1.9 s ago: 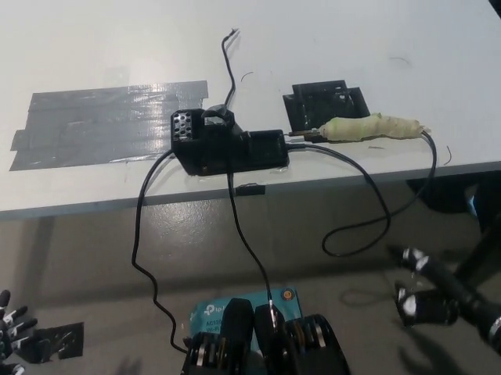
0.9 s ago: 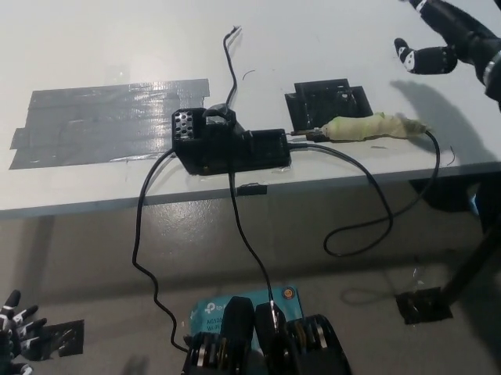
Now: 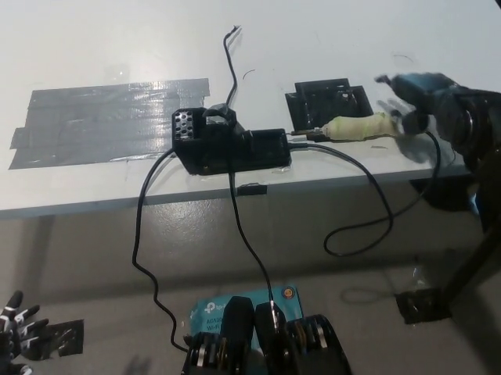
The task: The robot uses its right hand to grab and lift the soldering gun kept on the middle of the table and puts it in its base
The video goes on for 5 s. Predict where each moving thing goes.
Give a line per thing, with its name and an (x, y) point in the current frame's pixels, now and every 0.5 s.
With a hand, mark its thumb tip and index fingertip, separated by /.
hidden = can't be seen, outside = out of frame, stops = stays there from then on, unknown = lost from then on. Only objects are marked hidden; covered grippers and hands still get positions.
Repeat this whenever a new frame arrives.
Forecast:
soldering iron with yellow taped handle: (363, 128) (363, 128) (363, 129) (359, 132) (343, 138) (344, 138) (345, 140) (348, 142) (360, 139) (375, 118) (361, 137)
left robot hand: (16, 373)/(19, 294) (20, 373)/(25, 292) (22, 373)/(27, 291) (28, 373)/(37, 285) (32, 366)/(44, 277) (34, 368)/(47, 278) (36, 370)/(52, 281) (39, 372)/(59, 284) (42, 373)/(63, 288) (41, 373)/(62, 288) (43, 373)/(66, 291)
right robot hand: (394, 112)/(377, 80) (379, 132)/(364, 95) (366, 137)/(358, 105) (367, 147)/(357, 119) (354, 153)/(342, 125) (357, 152)/(345, 123) (358, 153)/(346, 125) (361, 157)/(350, 129) (373, 155)/(364, 126) (386, 138)/(377, 106) (373, 153)/(357, 121)

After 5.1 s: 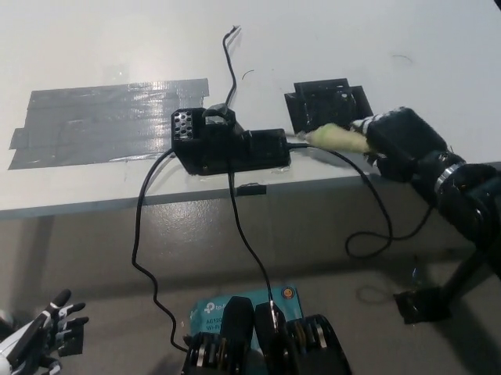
soldering iron with yellow taped handle: (357, 142) (348, 97) (349, 84) (329, 90) (304, 107) (300, 118) (295, 116) (302, 105) (306, 103) (307, 102) (298, 106)
left robot hand: (44, 373)/(67, 292) (46, 373)/(70, 295) (49, 373)/(74, 296) (50, 373)/(75, 297) (50, 373)/(76, 296) (52, 373)/(78, 294) (55, 373)/(81, 294) (55, 373)/(81, 295) (55, 373)/(82, 295) (57, 373)/(83, 295) (59, 373)/(86, 293)
right robot hand: (369, 157)/(352, 126) (372, 110)/(344, 80) (371, 98)/(344, 68) (352, 103)/(325, 75) (330, 118)/(301, 90) (326, 127)/(297, 100) (322, 126)/(294, 98) (331, 113)/(303, 84) (335, 112)/(308, 84) (334, 112)/(309, 84) (327, 115)/(300, 88)

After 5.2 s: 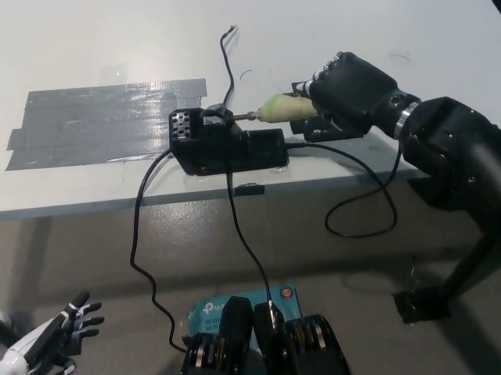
soldering iron with yellow taped handle: (294, 108) (294, 111) (273, 102) (263, 101) (256, 102) (248, 100) (246, 99) (258, 93) (259, 93) (262, 93) (250, 95)
left robot hand: (60, 373)/(87, 293) (62, 373)/(91, 293) (64, 371)/(98, 288) (69, 367)/(106, 285) (75, 364)/(114, 284) (78, 362)/(118, 282) (79, 361)/(121, 282) (79, 362)/(121, 283) (78, 366)/(120, 287) (78, 373)/(119, 295) (69, 370)/(109, 289)
right robot hand: (324, 116)/(296, 90) (324, 119)/(295, 94) (302, 109)/(273, 85) (290, 107)/(262, 85) (282, 107)/(254, 87) (268, 102)/(241, 84) (265, 101)/(238, 83) (230, 134)/(196, 110) (204, 133)/(149, 95) (272, 202)/(232, 167) (453, 302)/(434, 236)

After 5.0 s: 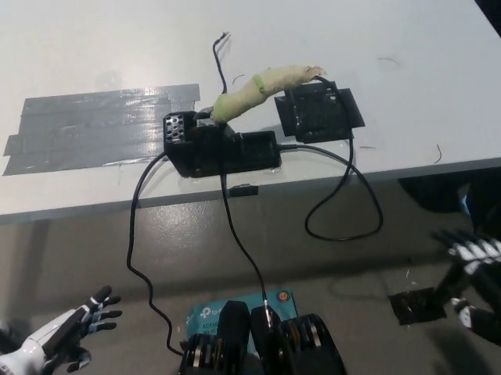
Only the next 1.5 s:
left robot hand: (69, 370)/(109, 289) (59, 372)/(96, 290) (45, 373)/(75, 290) (43, 373)/(67, 292)
right robot hand: (453, 302)/(434, 236) (457, 305)/(466, 264) (451, 284)/(463, 238) (449, 274)/(461, 241)

